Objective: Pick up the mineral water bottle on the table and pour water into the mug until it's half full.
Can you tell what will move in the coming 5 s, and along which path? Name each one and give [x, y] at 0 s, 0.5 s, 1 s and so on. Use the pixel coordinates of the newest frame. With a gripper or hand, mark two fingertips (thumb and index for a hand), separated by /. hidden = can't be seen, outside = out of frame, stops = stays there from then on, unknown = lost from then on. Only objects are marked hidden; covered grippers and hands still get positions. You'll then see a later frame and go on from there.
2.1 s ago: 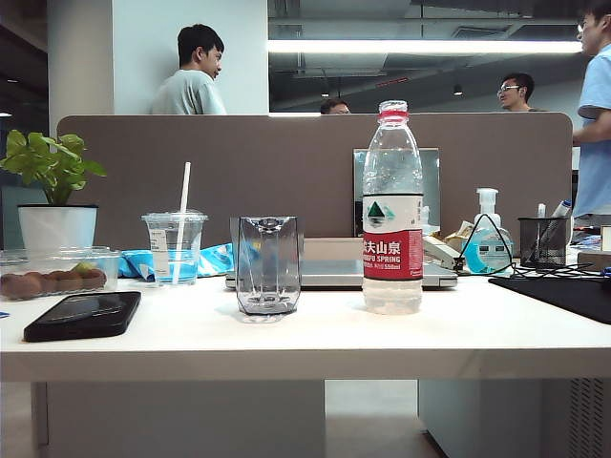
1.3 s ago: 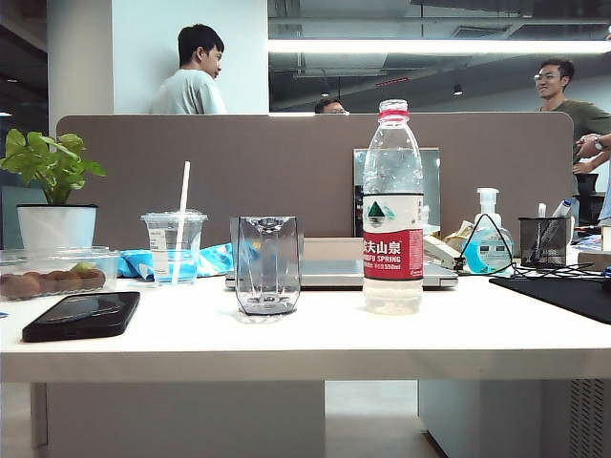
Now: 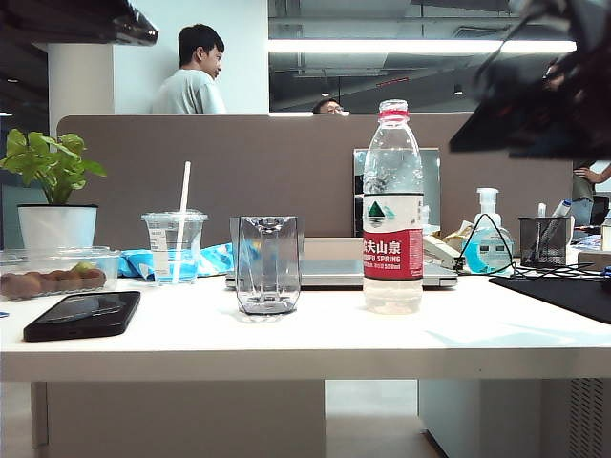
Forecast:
clear water bottle with red label: [392, 208] [392, 208] [389, 208] [380, 209] [377, 195] [375, 173] [377, 172] [379, 176] [387, 173] [382, 154] [383, 151]
robot's right gripper: [455, 150]/[517, 154] [409, 194]/[466, 198] [363, 215]/[414, 219] [352, 222]/[387, 225] [361, 223]/[386, 216] [374, 196]/[386, 169] [385, 200]/[387, 168] [390, 200]/[385, 168] [401, 199]/[394, 167] [395, 176]/[388, 144] [397, 172]/[385, 141]

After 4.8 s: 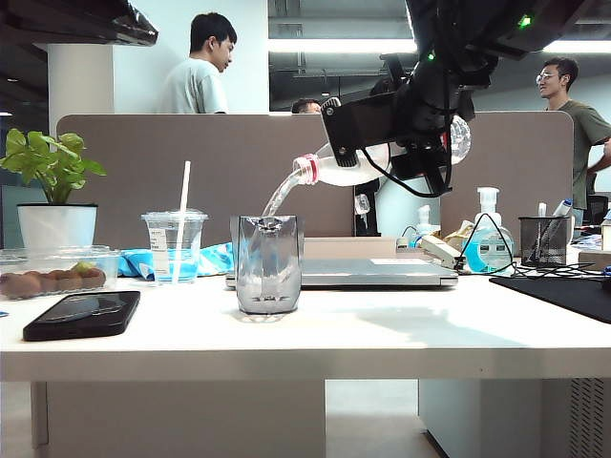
clear water bottle with red label: [382, 154] [385, 146] [384, 190] [387, 200] [385, 205] stops
robot's left gripper: [153, 36]/[153, 36] [153, 36]/[153, 36] [153, 37]/[153, 37] [153, 37]/[153, 37] [154, 37]/[154, 37] [154, 37]/[154, 37] [152, 39]/[152, 39] [152, 38]/[152, 38] [152, 38]/[152, 38] [152, 38]/[152, 38] [1, 96]/[1, 96]
robot's right gripper: [397, 175]/[386, 144] [402, 166]/[387, 136] [388, 217]/[393, 188] [371, 217]/[401, 218] [356, 219]/[411, 224] [478, 192]/[518, 194] outside outside outside stops

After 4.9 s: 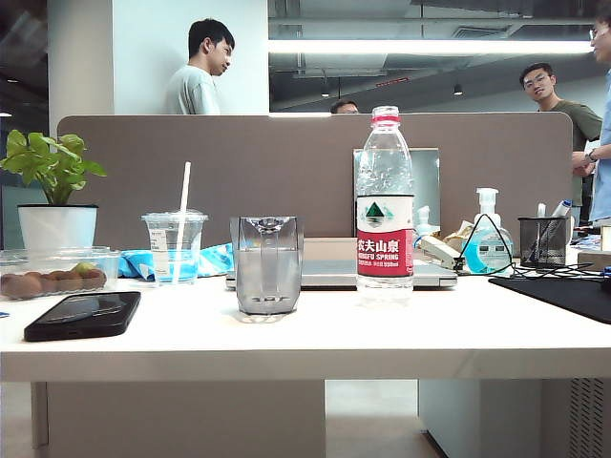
clear water bottle with red label: [385, 206] [385, 206] [385, 206] [385, 206] [385, 206] [385, 206] [385, 206] [385, 206] [385, 206] [449, 167] [529, 117]
clear faceted mug: [268, 265] [268, 265] [268, 265] [268, 265] [268, 265] [268, 265] [268, 265] [268, 265] [268, 265] [278, 257] [290, 245]
robot's left gripper: [49, 47]/[49, 47] outside outside outside stops

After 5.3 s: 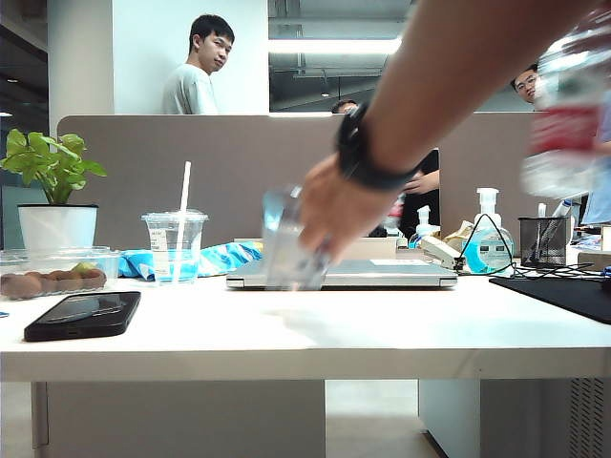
clear water bottle with red label: [573, 91] [567, 5] hidden hidden hidden hidden hidden hidden hidden hidden hidden

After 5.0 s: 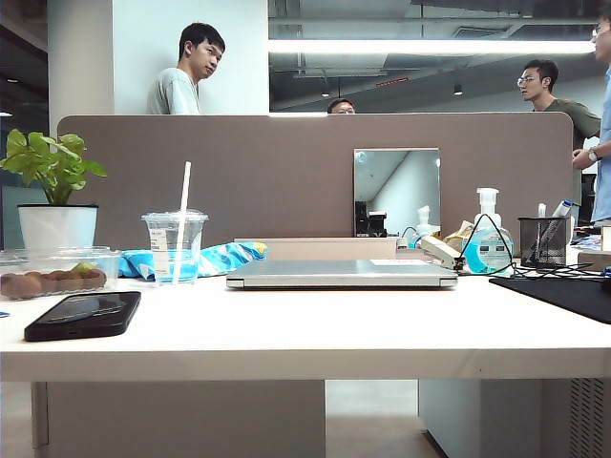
hand on the left: outside outside outside outside outside outside outside outside [310, 256]/[243, 246] [330, 138]/[274, 152] outside

